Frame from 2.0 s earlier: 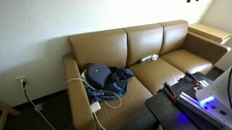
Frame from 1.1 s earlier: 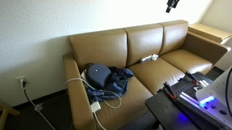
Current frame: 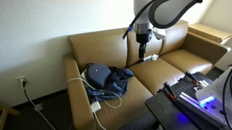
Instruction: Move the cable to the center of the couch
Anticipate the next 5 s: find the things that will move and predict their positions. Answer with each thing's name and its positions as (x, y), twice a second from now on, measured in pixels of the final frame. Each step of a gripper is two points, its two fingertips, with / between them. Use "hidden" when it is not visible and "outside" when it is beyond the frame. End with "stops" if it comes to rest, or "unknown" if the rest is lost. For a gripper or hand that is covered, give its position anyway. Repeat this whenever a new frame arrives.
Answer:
gripper: (143, 52)/(141, 61) (142, 54)/(142, 63) (126, 69)/(124, 79) (115, 74)/(112, 84) (111, 75)/(106, 84) (96, 77)/(90, 87) (93, 78)/(86, 87) (92, 77)/(85, 85) (91, 75)/(84, 83) (92, 79)/(89, 82) (90, 79)/(90, 80)

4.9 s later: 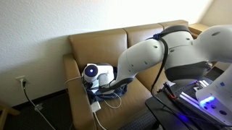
white cable with power adapter: (98, 91) (97, 88) (96, 82) (97, 77) (101, 75) (105, 74) (118, 72) (126, 72) (146, 70) (171, 67) (164, 68)
gripper: (90, 80)/(90, 81) (89, 70)/(88, 70) (93, 55)/(93, 55) (104, 44)/(103, 44) (123, 36)/(122, 35) (129, 35)/(128, 35) (155, 31)/(155, 31) (160, 31)/(160, 31) (185, 29)/(185, 29) (199, 29)/(199, 29) (167, 32)/(167, 31)

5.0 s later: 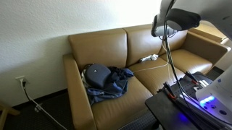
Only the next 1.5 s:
white cable with power adapter: (164, 68) (153, 70) (146, 71) (143, 77)
gripper: (167, 32)/(167, 31) (145, 38)/(145, 38) (139, 45)/(139, 44) (152, 55)/(151, 52)

